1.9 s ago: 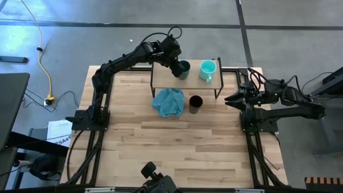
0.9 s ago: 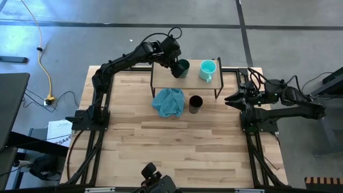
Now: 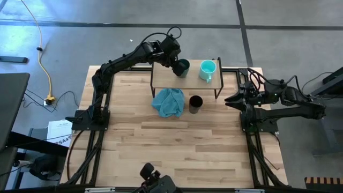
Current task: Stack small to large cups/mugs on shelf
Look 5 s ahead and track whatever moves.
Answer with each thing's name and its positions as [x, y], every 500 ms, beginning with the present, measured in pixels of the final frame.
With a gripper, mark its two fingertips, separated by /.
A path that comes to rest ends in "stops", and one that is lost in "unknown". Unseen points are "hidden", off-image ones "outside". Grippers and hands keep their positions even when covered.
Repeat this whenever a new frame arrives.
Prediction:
robot's left gripper: [176, 61]/[181, 65] [176, 60]/[181, 64] [178, 62]/[182, 67] [181, 92]/[181, 98] [190, 105]/[188, 112] [194, 104]/[191, 111] [196, 104]/[194, 111] [196, 101]/[194, 108] [195, 103]/[193, 110] [195, 104]/[193, 110] [193, 108]/[193, 108]
robot's right gripper: [225, 104]/[224, 101] [225, 104]/[224, 101] [225, 104]/[224, 101] [219, 106]/[220, 104] [214, 106]/[215, 103] [211, 108]/[212, 105] [210, 109]/[210, 106] [210, 114]/[209, 111] [220, 122]/[216, 118] [222, 125]/[218, 120] [222, 125]/[218, 121]

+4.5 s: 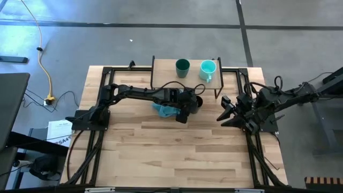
tall black cup: [196, 105] [194, 104] [190, 103] [184, 98] [175, 89] [167, 78] [163, 72] [162, 68] stops
robot's left gripper: [195, 104]/[193, 110] [193, 108]/[193, 108] [190, 109]/[190, 109] [181, 107]/[181, 107] [174, 94]/[174, 94] [167, 80]/[167, 80] [165, 72]/[165, 72] stops

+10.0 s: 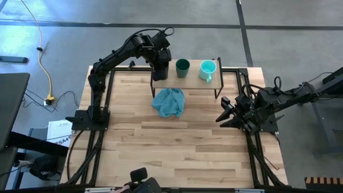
robot's left gripper: [164, 66]/[164, 71] [163, 62]/[164, 67] [163, 63]/[164, 67] [162, 64]/[163, 68] [159, 63]/[158, 69] [144, 65]/[142, 71] [130, 65]/[128, 73] [124, 62]/[122, 70] [131, 64]/[130, 71] [132, 73]/[131, 79] [139, 77]/[139, 82]
robot's right gripper: [221, 126]/[217, 122] [221, 126]/[217, 122] [221, 126]/[217, 122] [219, 125]/[216, 121] [220, 112]/[218, 107] [224, 101]/[224, 96] stops

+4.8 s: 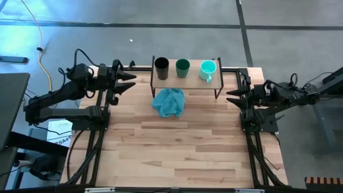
robot's left gripper: [136, 76]/[135, 82] [141, 79]/[140, 84] [139, 87]/[138, 93] [130, 90]/[129, 95] [135, 91]/[135, 96] [136, 94]/[135, 99] [125, 95]/[123, 100] [126, 92]/[125, 96] [126, 92]/[125, 96] [124, 88]/[124, 93] [124, 94]/[122, 99]
robot's right gripper: [226, 98]/[226, 93] [226, 100]/[225, 96] [227, 102]/[226, 98] [225, 108]/[224, 103] [220, 113]/[219, 109] [220, 111]/[219, 107] [223, 106]/[222, 102] stops

